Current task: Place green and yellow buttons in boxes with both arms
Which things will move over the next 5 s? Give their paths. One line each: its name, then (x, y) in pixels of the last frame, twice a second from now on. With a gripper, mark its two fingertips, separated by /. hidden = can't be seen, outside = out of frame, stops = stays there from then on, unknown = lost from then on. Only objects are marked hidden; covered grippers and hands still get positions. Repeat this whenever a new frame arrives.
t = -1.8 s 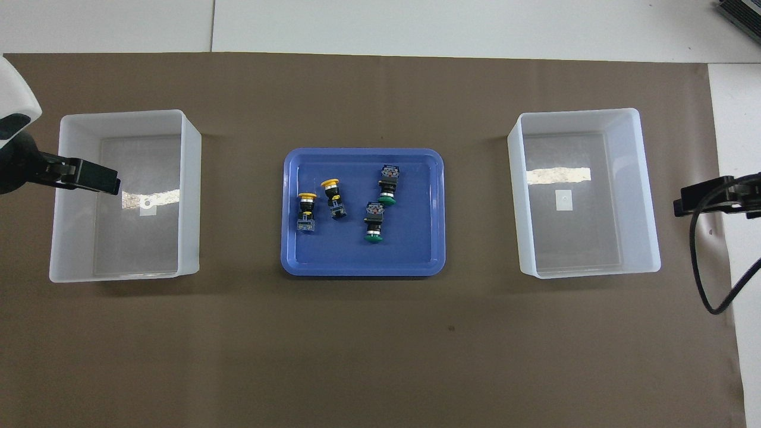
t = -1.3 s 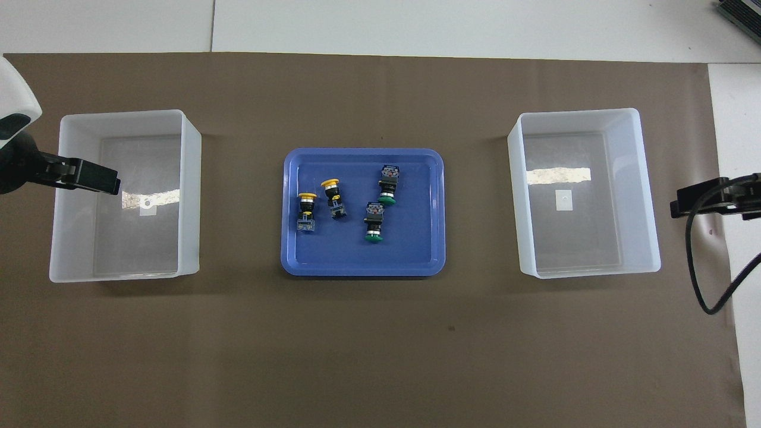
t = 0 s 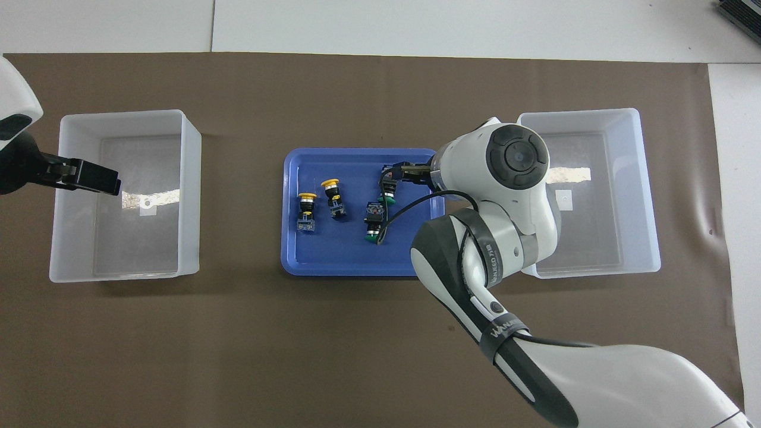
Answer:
yellow button: (306, 212) (306, 212) (306, 212) (306, 212) (306, 212) hidden hidden hidden (253, 162) (201, 149) (146, 144)
green button: (388, 184) (388, 184) (388, 184) (402, 179) (497, 153) (562, 157) (575, 174) (573, 183) hidden (572, 184) (572, 184)
robot's left gripper: (112, 186)/(47, 178) (118, 187)/(53, 178) (140, 181)/(79, 172) (226, 185)/(173, 176) (288, 193)/(242, 186) (324, 221)/(282, 214) (330, 224)/(299, 220) (320, 223)/(303, 221) (294, 196)/(278, 196) (211, 152)/(195, 153) (141, 155)/(124, 156)
robot's right gripper: (449, 180)/(406, 175) (411, 178)/(371, 176) (411, 178)/(373, 179) (409, 179)/(390, 179) (501, 148)/(479, 144) (578, 151)/(557, 155) (582, 171)/(564, 177) (599, 169)/(564, 179) (595, 149)/(551, 156) (487, 168)/(442, 166) (420, 194)/(375, 192)

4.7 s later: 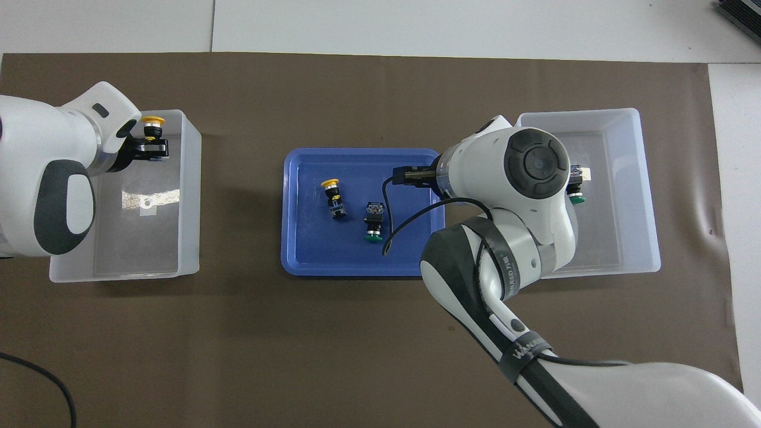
yellow button: (152, 138) (139, 150) (155, 154) (167, 157) (167, 157) hidden (167, 157) (167, 157) (167, 157) hidden (167, 157)
yellow button: (334, 199) (334, 199) (334, 199) (334, 199) (334, 199) (334, 199) (334, 199) hidden hidden (210, 124) (129, 120)
green button: (373, 221) (373, 221) hidden hidden (440, 185) (546, 171) (565, 191) (554, 206) stops
robot's left gripper: (159, 151)/(142, 151) (148, 162)/(132, 162) (163, 164)/(148, 164) (171, 161)/(135, 159) (161, 145)/(114, 142) (275, 151)/(230, 152) (358, 190)/(317, 191) (355, 205)/(323, 206) (344, 200)/(330, 200) (230, 138)/(215, 142) (139, 133)/(122, 135)
robot's right gripper: (448, 180)/(403, 179) (407, 205)/(363, 207) (397, 218)/(357, 222) (391, 212)/(372, 213) (458, 172)/(436, 171) (573, 154)/(550, 157) (578, 187)/(559, 194) (567, 200)/(547, 208) (597, 173)/(553, 185) (634, 159)/(582, 161) (672, 166)/(613, 161)

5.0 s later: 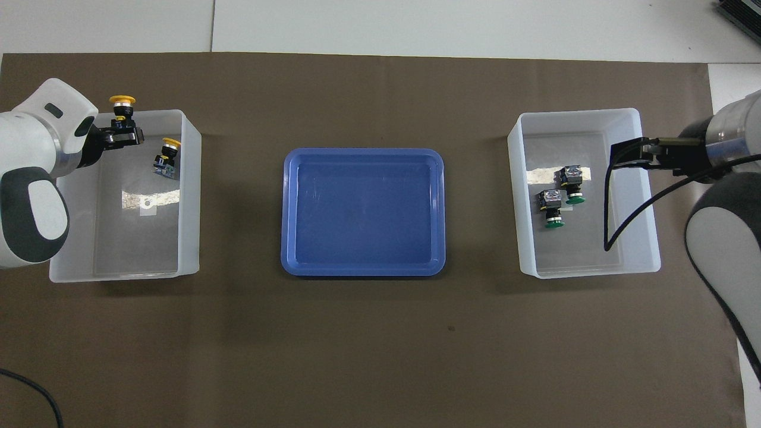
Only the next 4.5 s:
yellow button: (122, 120) (115, 142) (132, 151) (140, 154) stops
robot's left gripper: (135, 134)/(118, 136) (118, 158)/(102, 156) (141, 166)/(126, 162) (149, 161)/(109, 151) (137, 156)/(90, 145) (160, 170)/(110, 162) (129, 190)/(72, 181) (97, 173)/(33, 163) (100, 181)/(38, 172) (90, 182)/(27, 175)
robot's right gripper: (677, 168)/(617, 162) (742, 188)/(673, 178) outside/(694, 192) outside/(697, 194) outside/(697, 196) outside/(695, 199) outside/(696, 200) outside/(695, 201) stops

